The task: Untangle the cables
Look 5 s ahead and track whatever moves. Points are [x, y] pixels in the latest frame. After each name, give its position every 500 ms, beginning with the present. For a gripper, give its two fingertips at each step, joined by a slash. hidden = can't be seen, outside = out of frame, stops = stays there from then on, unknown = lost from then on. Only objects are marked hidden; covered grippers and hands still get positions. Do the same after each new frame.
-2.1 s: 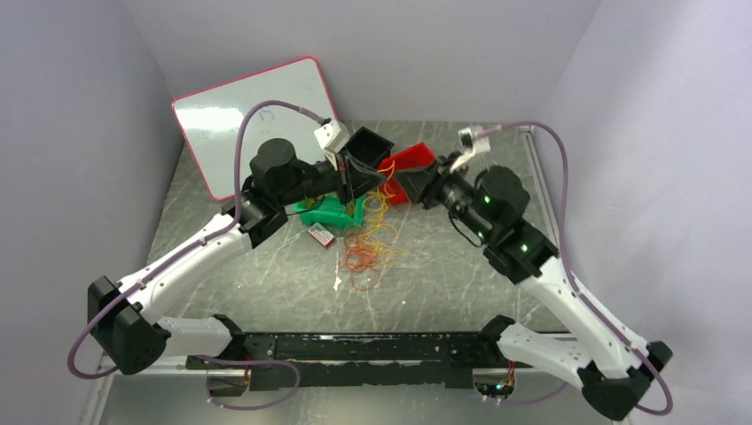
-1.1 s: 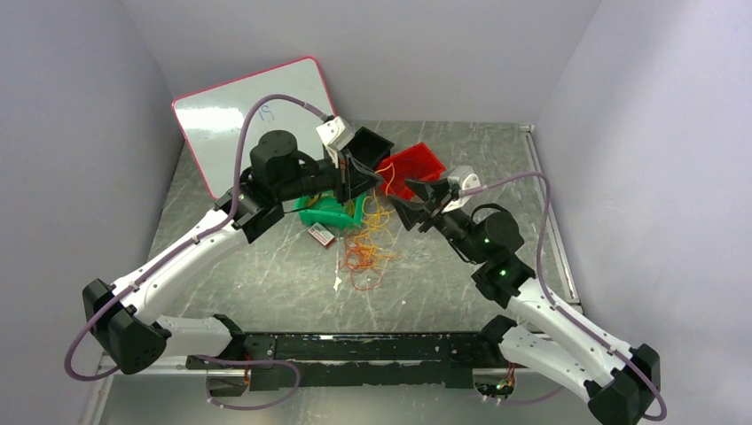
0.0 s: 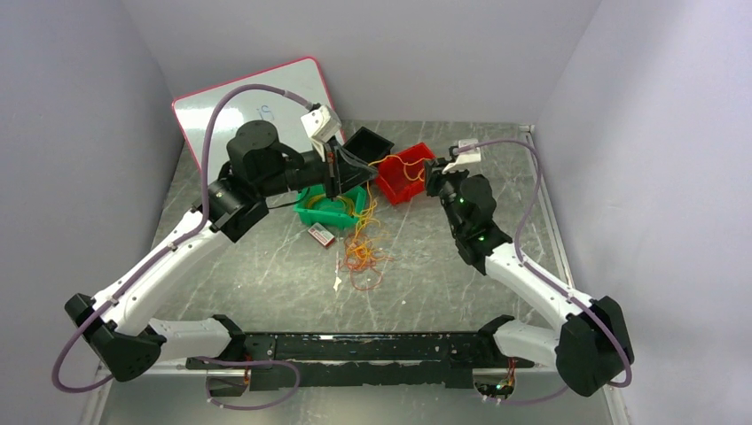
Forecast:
yellow cable: [381, 193] [380, 197] [353, 202] [360, 197] [359, 192] [358, 187] [358, 181] [348, 168] [310, 122] [290, 113] [271, 109]
yellow cable: [367, 242] [367, 241] [367, 241] [367, 243] [365, 244] [363, 246] [363, 247] [365, 248] [367, 258] [370, 261] [373, 263]
robot's left gripper: [378, 172]/[379, 173] [377, 172]/[377, 173] [373, 158]/[374, 158] [371, 151]/[371, 152] [371, 145]/[371, 146] [370, 143]/[371, 143] [367, 128]/[368, 128] [366, 123]/[367, 124] [288, 47]/[289, 47] [243, 13]/[244, 13] outside
robot's right gripper: [425, 159]/[431, 158] [441, 179]/[447, 179] [437, 206]/[450, 207] [412, 216]/[423, 204] [375, 236]/[382, 220] [373, 247]/[381, 232] [369, 247]/[379, 229] [369, 225]/[369, 225] [395, 235]/[395, 235] [411, 253]/[411, 253] [414, 256]/[414, 256]

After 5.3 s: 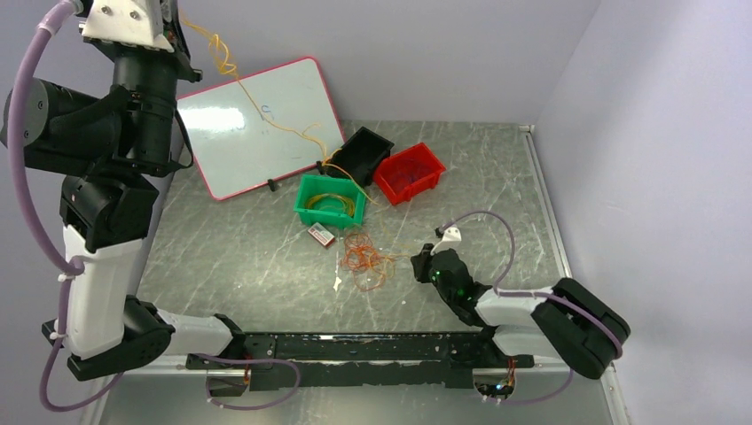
yellow cable: [259, 107] [307, 125] [336, 137] [328, 134] [334, 137] [336, 128] [335, 129] [335, 129] [335, 129] [346, 135] [304, 123]
robot's left gripper: outside [282, 28]/[283, 28] [307, 30]/[308, 31] [320, 33]/[321, 33] stops
robot's right gripper: [412, 256]/[415, 256] [396, 247]/[406, 241] [394, 239]/[408, 225] [409, 251]/[427, 245] [373, 226]/[388, 213] [341, 199]/[353, 183] [340, 197]/[351, 181] [343, 197]/[356, 181] [343, 183]/[348, 178] [374, 211]/[374, 211] [405, 249]/[405, 249]

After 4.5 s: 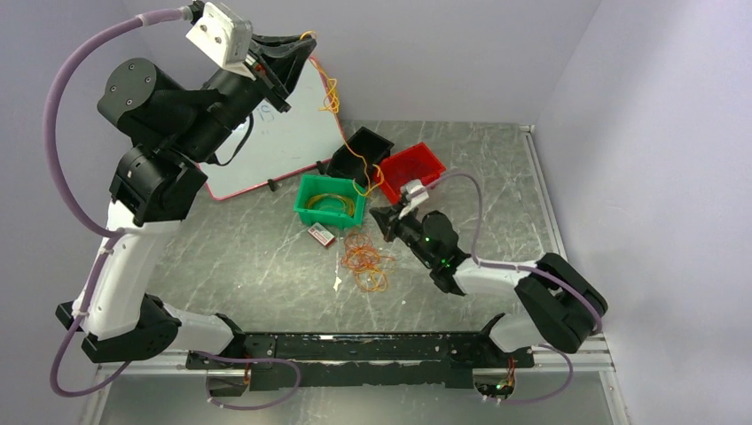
yellow cable: [349, 136] [303, 122] [315, 132] [325, 143] [333, 154] [343, 167] [355, 183] [362, 194] [362, 195] [366, 194] [385, 176]
robot's left gripper: [315, 38]/[316, 39] [318, 37]/[319, 37] [323, 47]/[324, 48] [348, 83]/[349, 84] [351, 94]/[352, 95] [365, 123]/[365, 124] [376, 148]/[376, 149] [377, 151]/[377, 152] [377, 154]/[377, 154] [377, 154]/[377, 155] [371, 158]/[372, 159]
robot's right gripper: [371, 208]/[371, 208] [404, 249]/[404, 249] [396, 248]/[403, 246] [404, 231]/[419, 223] [398, 238]/[413, 230] [394, 204]/[409, 188] [367, 209]/[381, 181] [360, 204]/[373, 179] [379, 193]/[391, 173] [370, 182]/[375, 173] [404, 151]/[404, 151]

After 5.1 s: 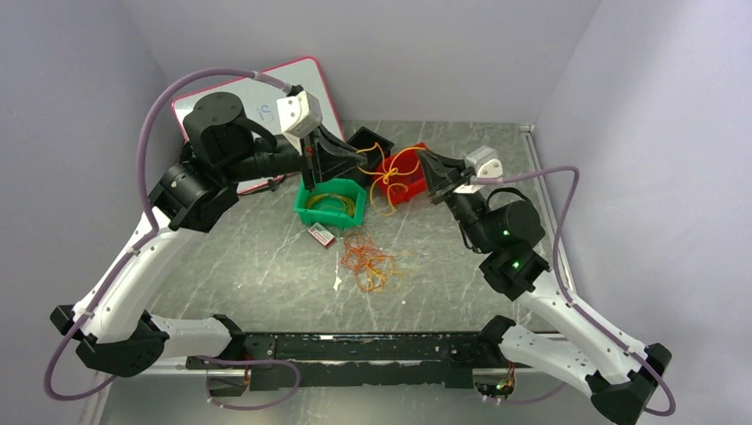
yellow cable: [390, 171] [390, 174] [379, 190] [358, 195] [364, 196] [359, 197] [362, 198] [369, 195] [362, 197] [363, 194] [364, 190]
robot's right gripper: [419, 147]/[419, 147] [454, 149]/[454, 149] [394, 184]/[396, 183] [374, 203]/[382, 189] [370, 207]/[382, 184] [372, 220]/[393, 179] [360, 216]/[378, 175] [354, 210]/[367, 180] [356, 204]/[365, 184] [362, 195]/[366, 188] [367, 188]/[367, 188]

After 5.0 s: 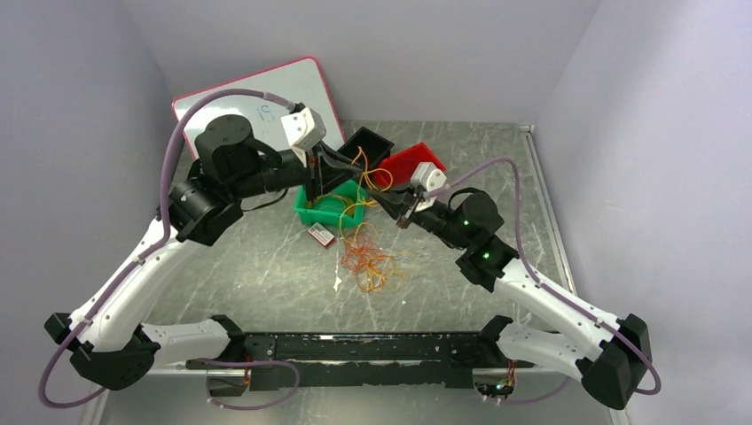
yellow cable: [364, 190] [370, 169] [370, 154] [348, 157] [331, 175] [327, 186] [333, 204] stops
robot's left gripper: [361, 167]/[363, 171] [346, 155]/[365, 177] [280, 163]/[315, 172] [232, 188]/[268, 184] [234, 208]/[266, 203] [237, 203]/[268, 199] stops
robot's right gripper: [368, 187]/[369, 187] [377, 157]/[377, 157] [377, 146]/[377, 145] [351, 150]/[351, 150] [333, 168]/[334, 168] [327, 189]/[327, 189] [335, 208]/[338, 202] [331, 197]/[338, 180] [322, 181]/[333, 171] [322, 191]/[333, 185] [327, 188]/[330, 186]

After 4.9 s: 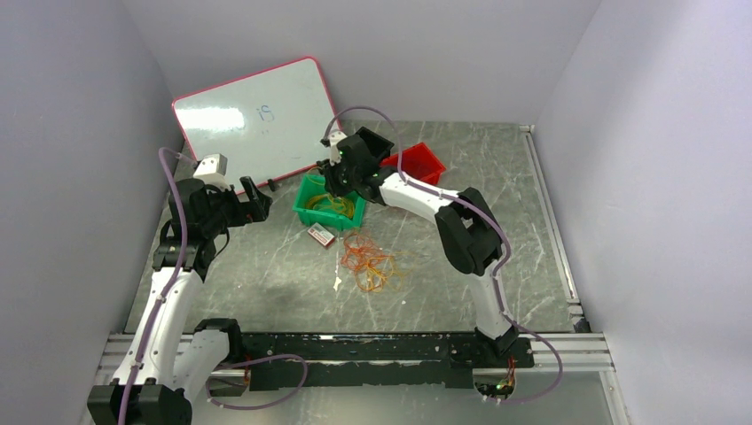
yellow cable: [377, 275] [377, 275] [377, 275] [377, 275] [377, 275] [377, 275] [377, 275] [376, 272] [376, 262] [383, 219] [390, 208]
robot's left gripper: [238, 202]/[270, 198] [238, 202]/[269, 198] [238, 202]/[270, 198] [238, 202]/[270, 198] [238, 201]/[270, 197] [239, 201]/[269, 195] [246, 200]/[274, 195] [250, 201]/[278, 196] [254, 199]/[282, 198] [290, 193]/[314, 201] [336, 209]/[354, 222]
robot's right gripper: [326, 188]/[331, 185] [333, 194]/[333, 194] [338, 202]/[338, 202] [332, 204]/[334, 201] [337, 183]/[348, 173] [378, 193]/[394, 187] [402, 243]/[421, 237] [403, 260]/[415, 254] [406, 236]/[406, 236] [409, 190]/[409, 189] [417, 177]/[417, 177]

